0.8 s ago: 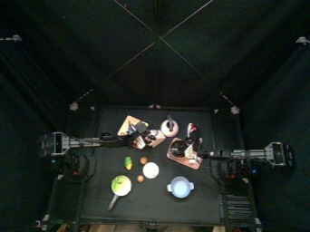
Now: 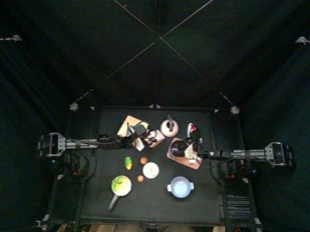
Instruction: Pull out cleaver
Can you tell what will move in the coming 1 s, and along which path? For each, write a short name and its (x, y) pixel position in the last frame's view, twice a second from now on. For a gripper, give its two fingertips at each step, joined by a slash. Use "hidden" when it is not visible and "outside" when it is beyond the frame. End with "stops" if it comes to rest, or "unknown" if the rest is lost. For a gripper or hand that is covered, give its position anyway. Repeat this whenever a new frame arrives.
cleaver: (151, 138) (146, 138) (137, 140)
robot's left gripper: (147, 133)/(150, 137) (143, 132)/(146, 136) (135, 134)/(138, 139)

